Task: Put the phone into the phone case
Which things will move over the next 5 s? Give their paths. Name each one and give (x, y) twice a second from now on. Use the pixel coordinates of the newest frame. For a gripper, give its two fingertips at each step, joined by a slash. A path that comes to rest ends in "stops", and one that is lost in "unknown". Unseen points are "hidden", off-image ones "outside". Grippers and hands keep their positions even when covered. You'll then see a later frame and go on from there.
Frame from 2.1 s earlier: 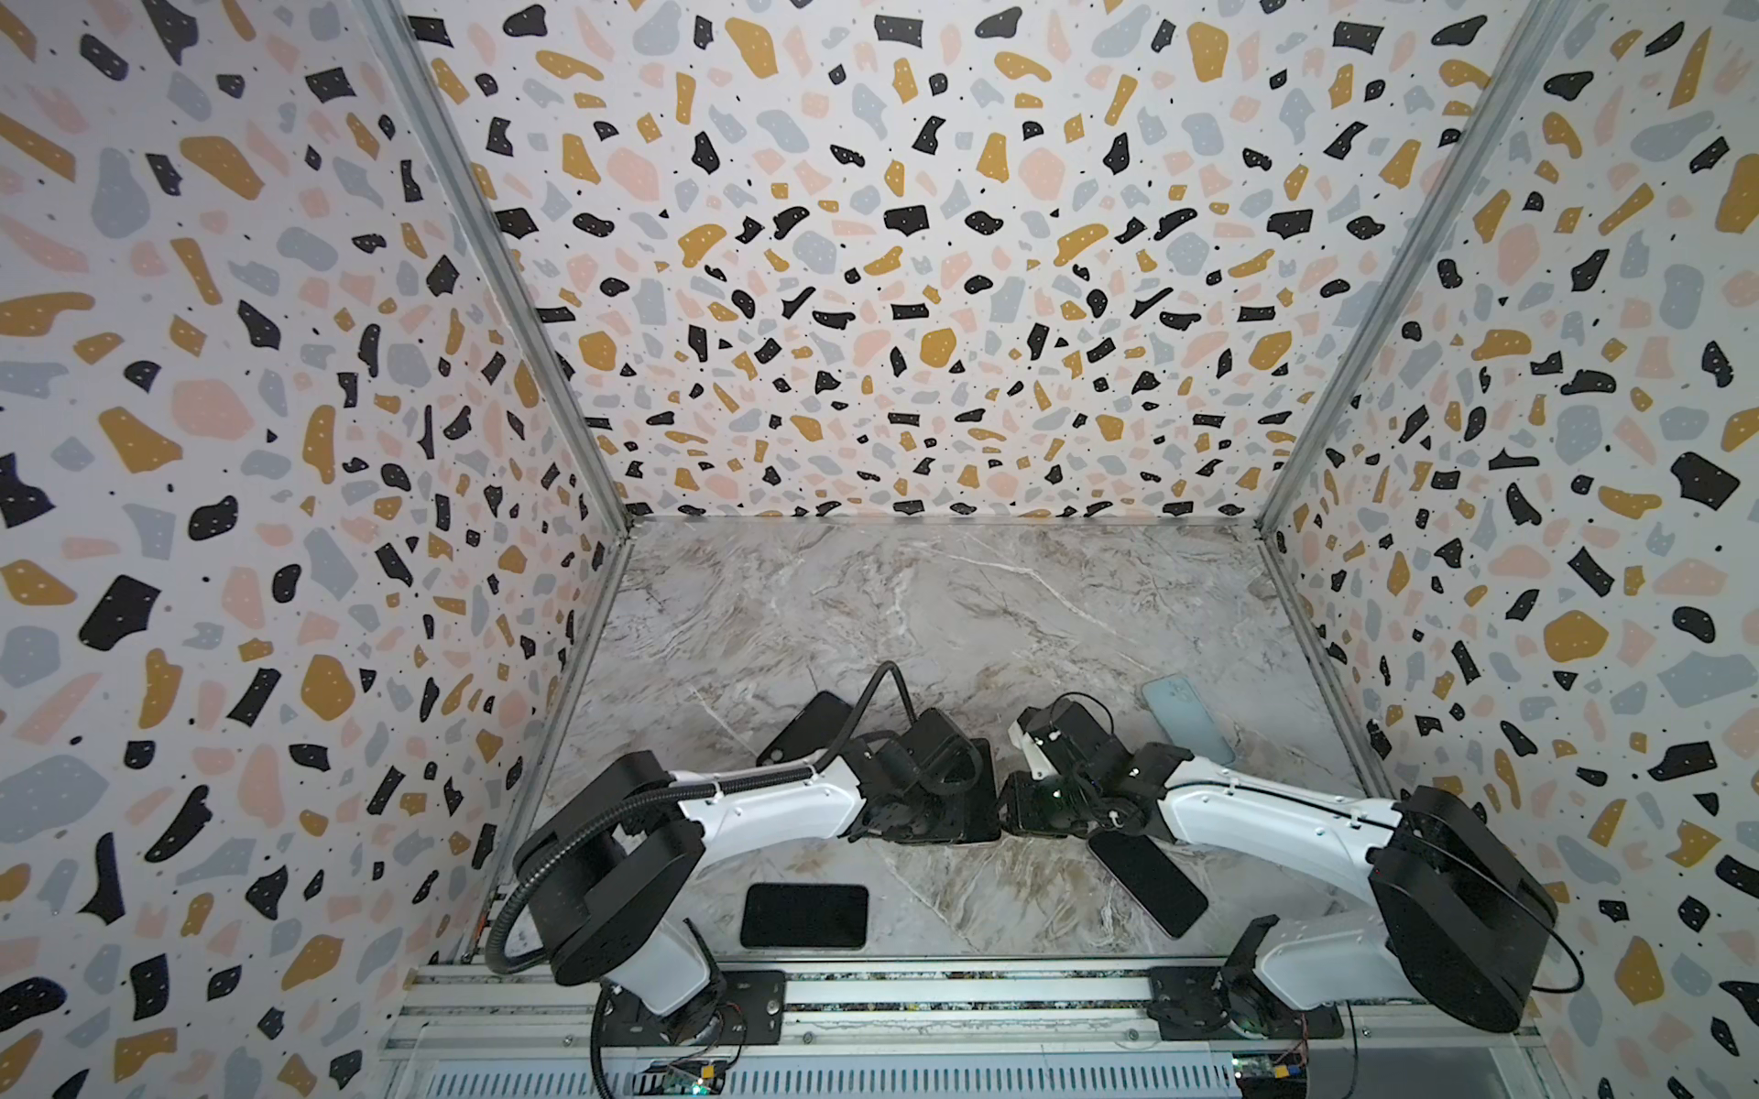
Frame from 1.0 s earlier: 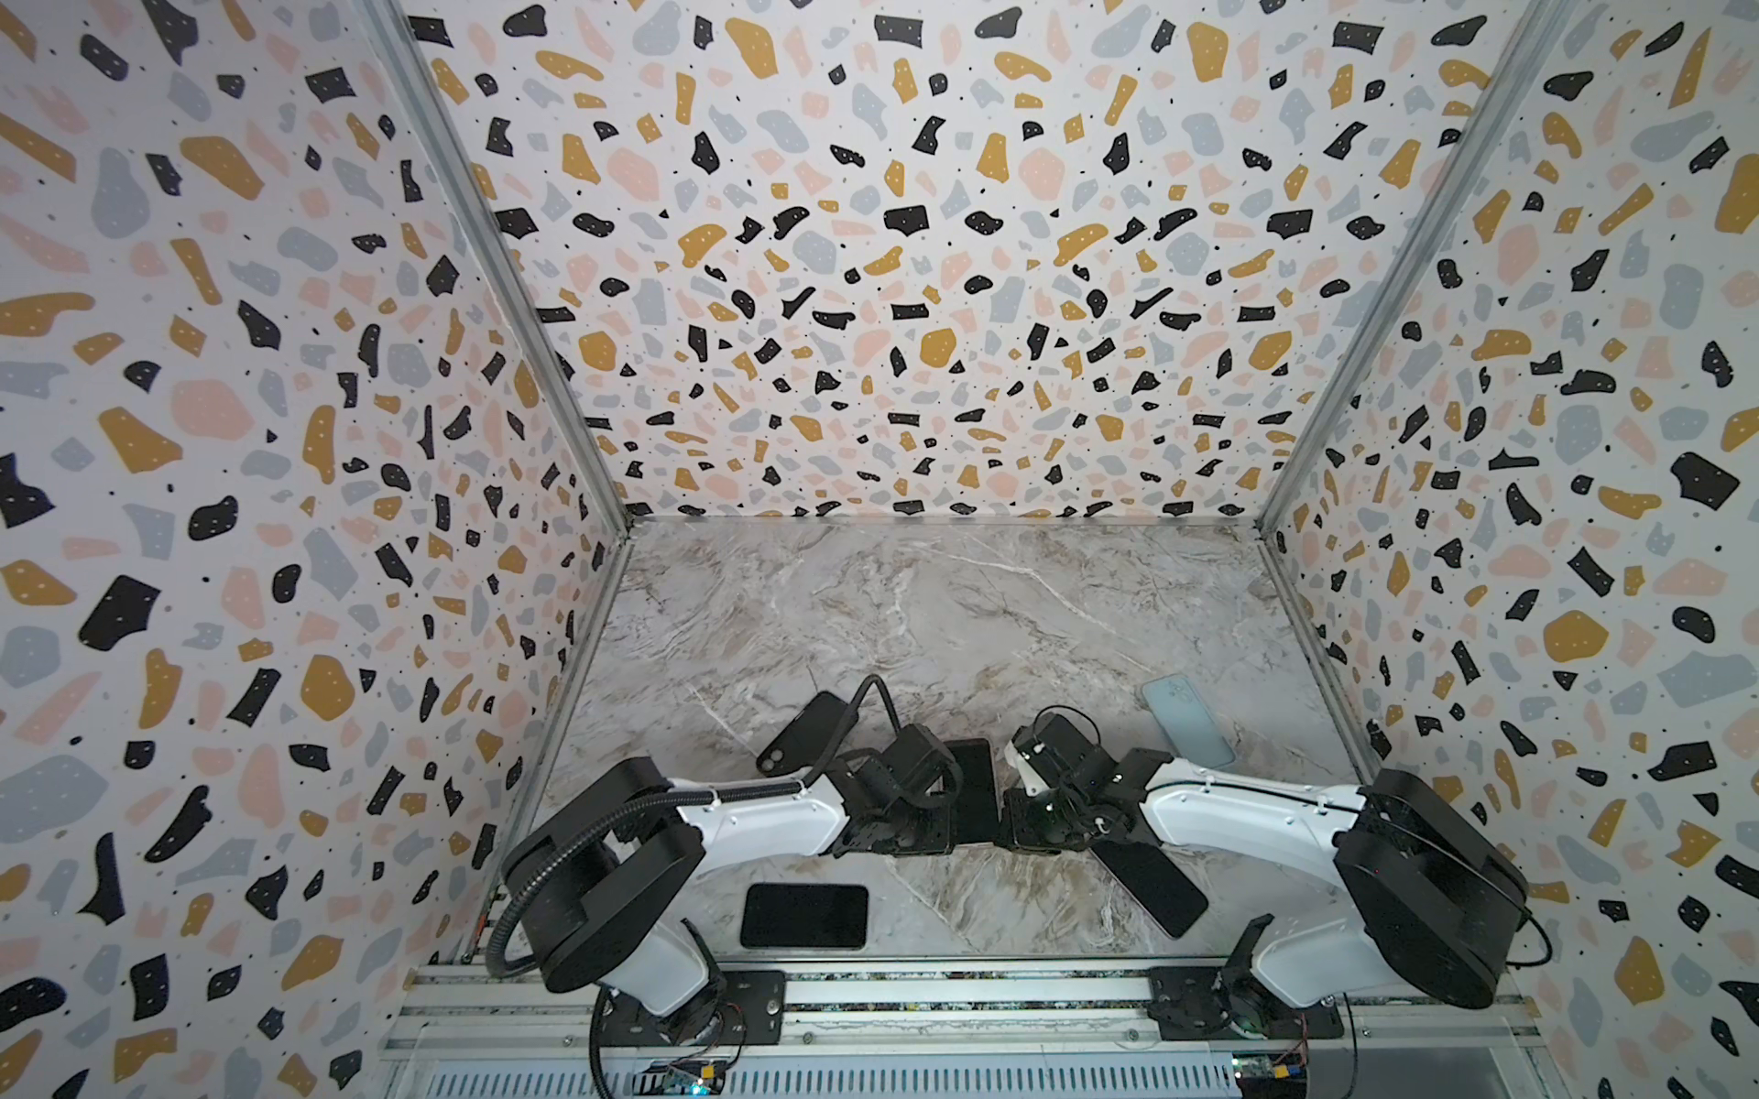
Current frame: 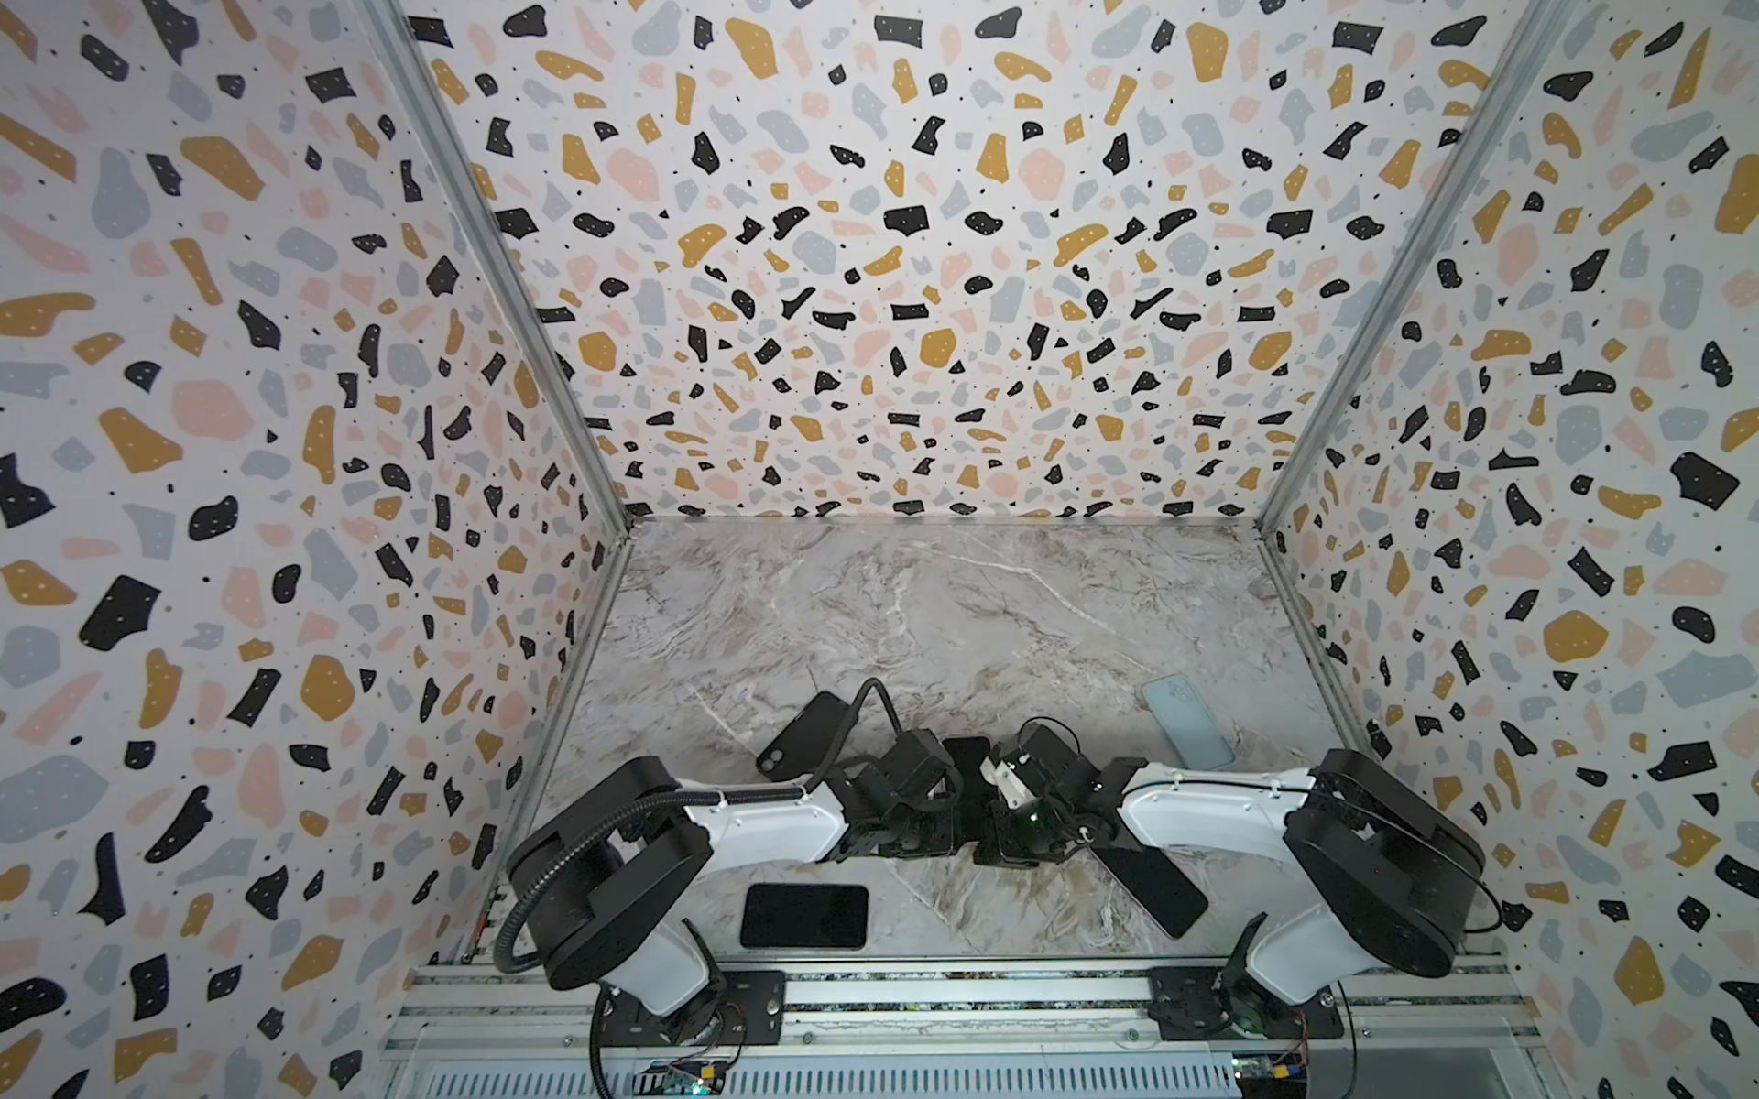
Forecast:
robot's left gripper: (950, 836)/(967, 834) (939, 835)/(960, 833) (951, 838)/(969, 836) (955, 839)/(965, 838) (956, 839)/(963, 838) (956, 839)/(963, 838) (954, 839)/(963, 837) (951, 787)/(989, 784) (950, 783)/(1011, 784) (939, 794)/(1005, 796) (947, 794)/(1000, 797)
robot's right gripper: (977, 856)/(978, 856) (997, 811)/(1010, 811) (992, 820)/(1008, 821) (996, 829)/(1013, 830) (1001, 833)/(1009, 833) (1007, 831)/(1007, 831) (1004, 831)/(1010, 831) (1004, 782)/(1036, 782) (1025, 776)/(1065, 774) stops

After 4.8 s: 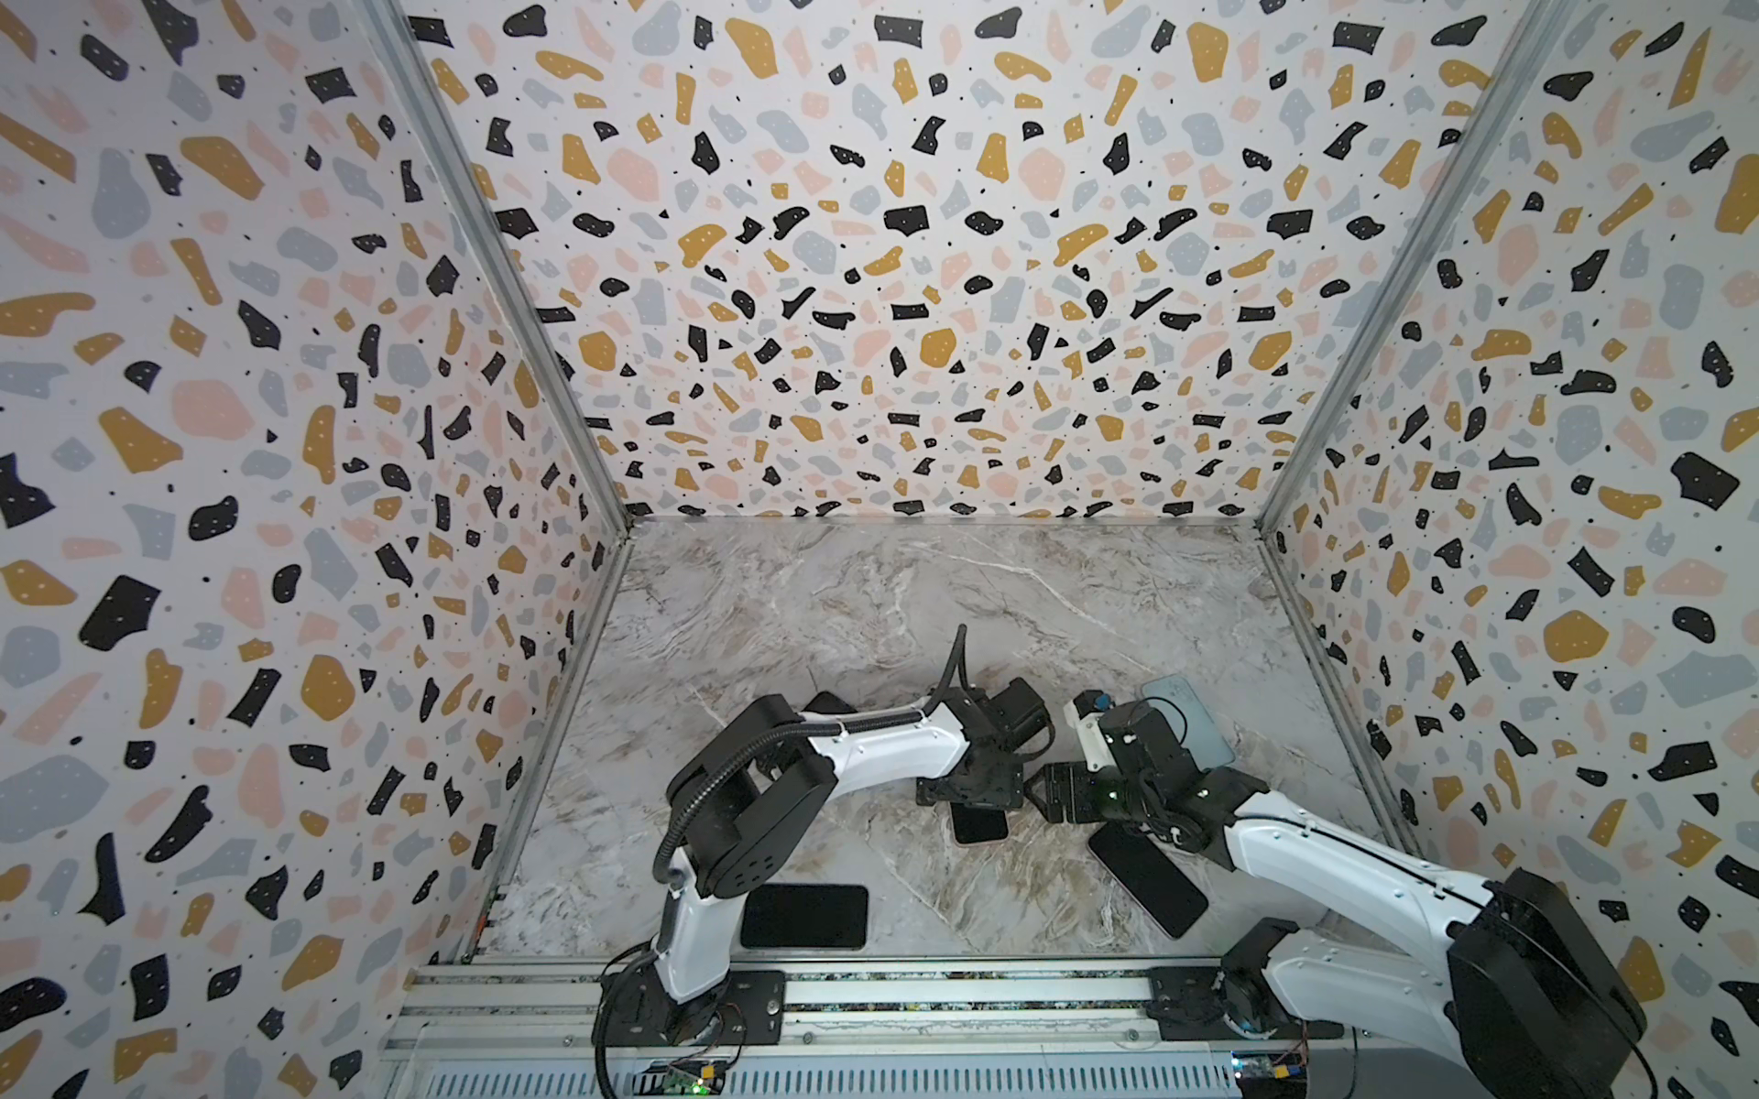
black cased phone: (976, 789) (970, 789) (963, 737) (956, 696) (954, 698) (952, 701) (952, 702) (956, 694) (960, 687) (946, 670) (934, 659)
robot's left gripper: (944, 794)/(1004, 796) (949, 794)/(998, 796) (944, 785)/(991, 788) (925, 680)/(967, 681) (911, 647)/(952, 649) (907, 679)/(956, 682) (927, 722)/(973, 724) (941, 714)/(980, 715) (943, 708)/(982, 709) (909, 688)/(951, 687) (781, 749)/(827, 739)
robot's right gripper: (1024, 789)/(1070, 785) (1017, 790)/(1062, 787) (1018, 787)/(1064, 784) (1015, 762)/(1062, 763) (1011, 759)/(1057, 761) (1012, 757)/(1055, 758) (1013, 768)/(1055, 768) (1011, 768)/(1053, 768) (1010, 768)/(1051, 768) (1003, 773)/(1045, 768) (959, 804)/(1014, 778)

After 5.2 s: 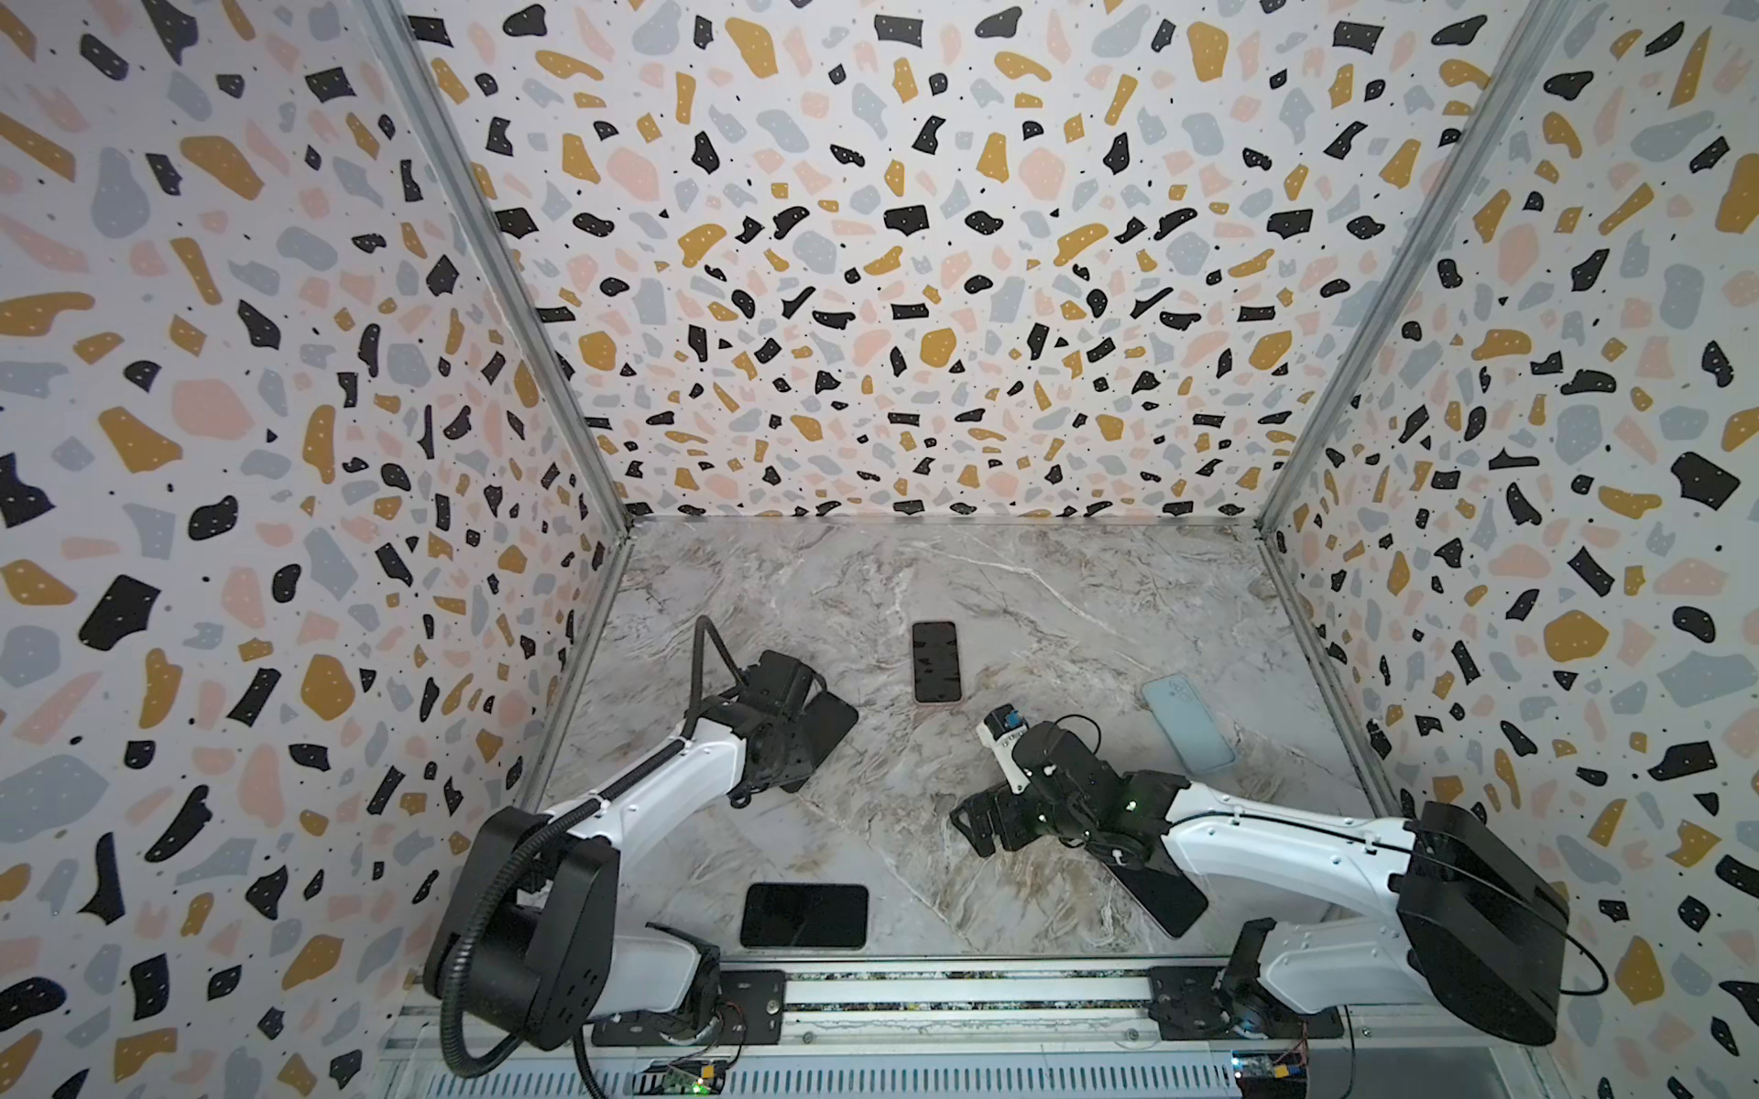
black phone case with camera cutout: (808, 739) (809, 740) (823, 748) (850, 759) (903, 808) (935, 832) stops
robot's left gripper: (752, 768)/(795, 755) (759, 771)/(787, 762) (770, 767)/(772, 766) (800, 756)/(800, 756) (865, 783)/(865, 783) (895, 793)/(895, 793) (900, 799)/(900, 799) (885, 780)/(911, 794) (835, 728)/(882, 732) (784, 734)/(850, 725) (761, 737)/(827, 723)
robot's right gripper: (954, 814)/(1010, 787) (952, 821)/(1007, 794) (953, 823)/(1009, 797) (953, 793)/(1002, 763) (963, 812)/(995, 784) (956, 819)/(975, 800) (951, 825)/(962, 815) (953, 819)/(954, 818) (955, 820)/(965, 815) (890, 875)/(910, 822) (831, 970)/(835, 895)

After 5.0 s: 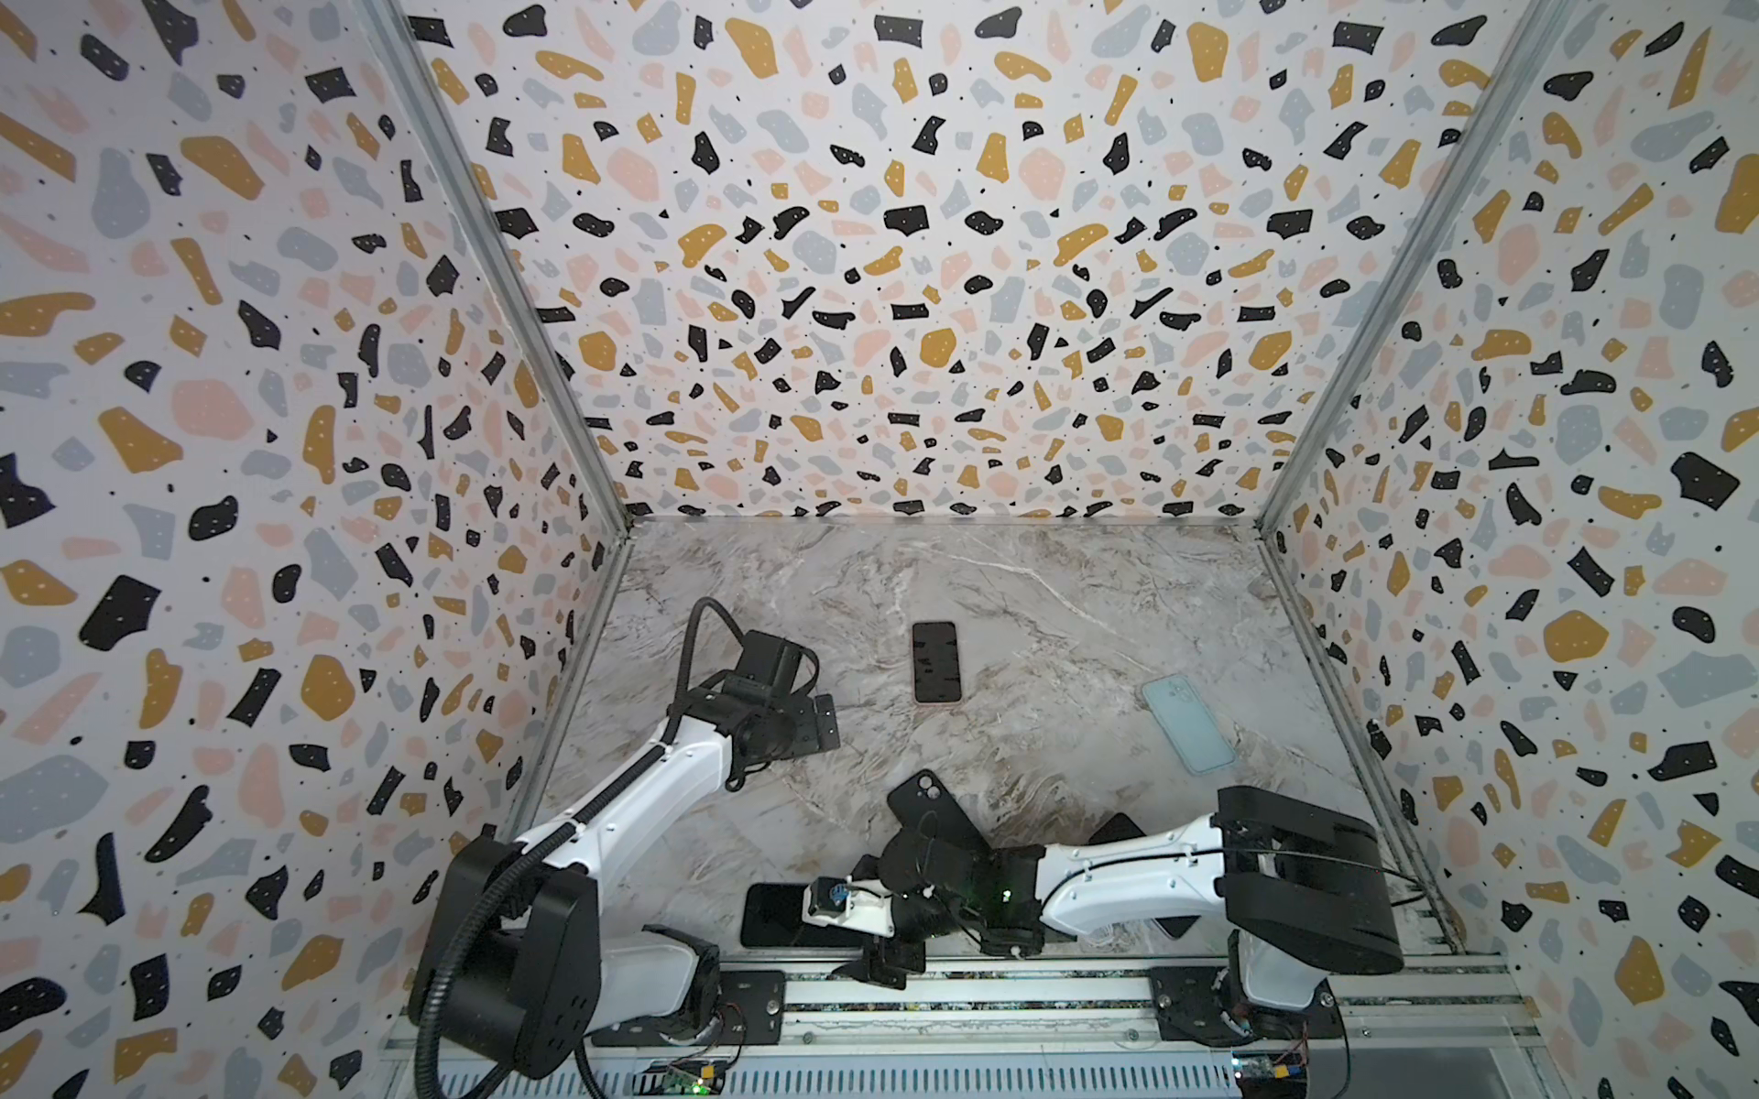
bare glossy black phone: (805, 915) (805, 915) (821, 900) (837, 885) (850, 874) (852, 874) (855, 874) (858, 868) (849, 874) (852, 857) (854, 841)
robot's left gripper: (761, 737)/(828, 723) (757, 739)/(824, 723) (759, 738)/(825, 722) (759, 741)/(825, 722) (752, 765)/(815, 737) (744, 784)/(805, 751) (753, 787)/(811, 752) (786, 788)/(834, 750) (770, 789)/(817, 747) (774, 789)/(820, 748) (788, 800)/(827, 763)
robot's right gripper: (835, 970)/(839, 896) (809, 962)/(817, 887) (809, 948)/(818, 883) (821, 913)/(840, 857) (845, 898)/(876, 849) (848, 910)/(885, 847) (858, 901)/(889, 849) (854, 897)/(887, 851) (847, 905)/(880, 848) (852, 891)/(884, 845) (847, 868)/(881, 831)

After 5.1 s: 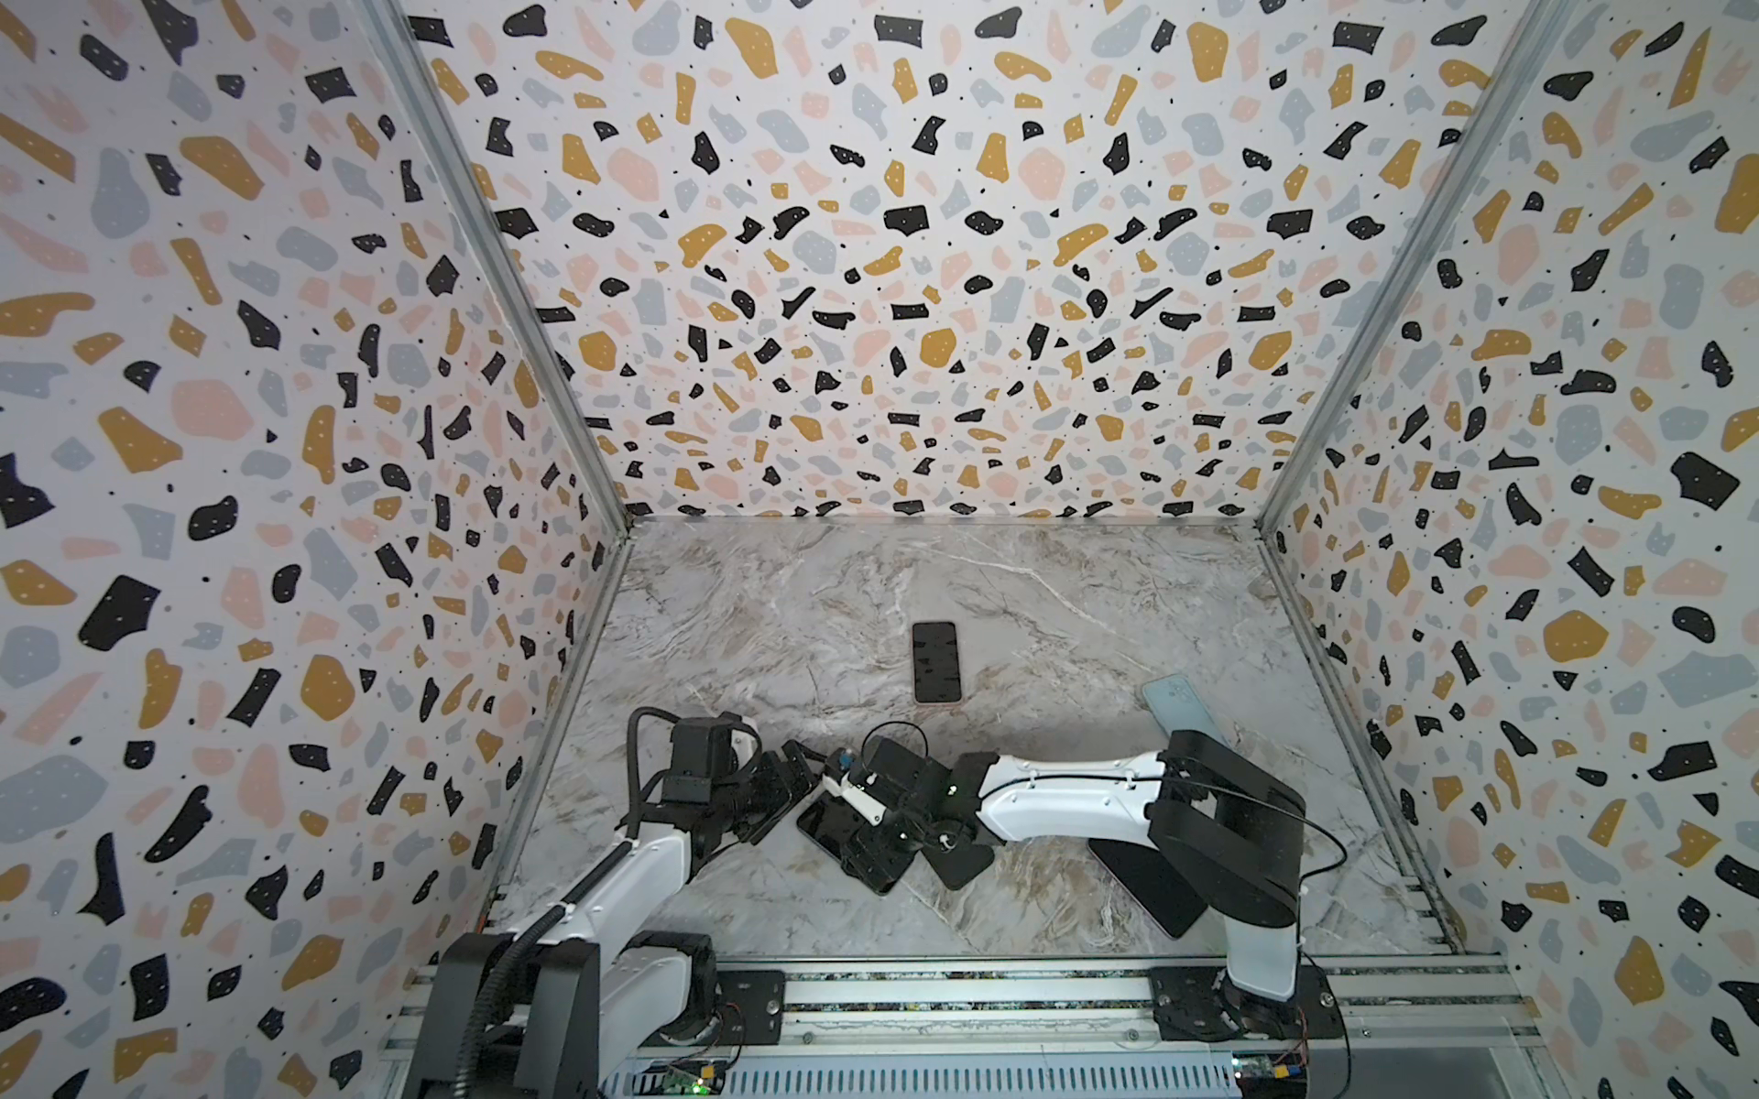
bare glossy black phone: (855, 838) (850, 834) (850, 833) (851, 834) (845, 813) (844, 754) (874, 748) (903, 742) (927, 740) (973, 729) (1017, 734)
robot's left gripper: (788, 801)/(826, 765) (806, 826)/(825, 806) (814, 824)/(820, 816) (820, 818)/(824, 813) (819, 797)/(820, 795) (812, 740)/(813, 738) (857, 733)/(857, 731) (883, 732)/(883, 730) (890, 734)/(890, 732) (887, 708)/(927, 685) (881, 761)/(929, 767)
robot's right gripper: (846, 866)/(880, 829) (835, 861)/(869, 825) (835, 860)/(869, 824) (840, 863)/(880, 818) (856, 808)/(902, 773) (932, 765)/(966, 784) (947, 740)/(954, 776) (962, 740)/(961, 766) (961, 755)/(960, 759) (1011, 742)/(1011, 746) (1056, 764)/(1057, 768)

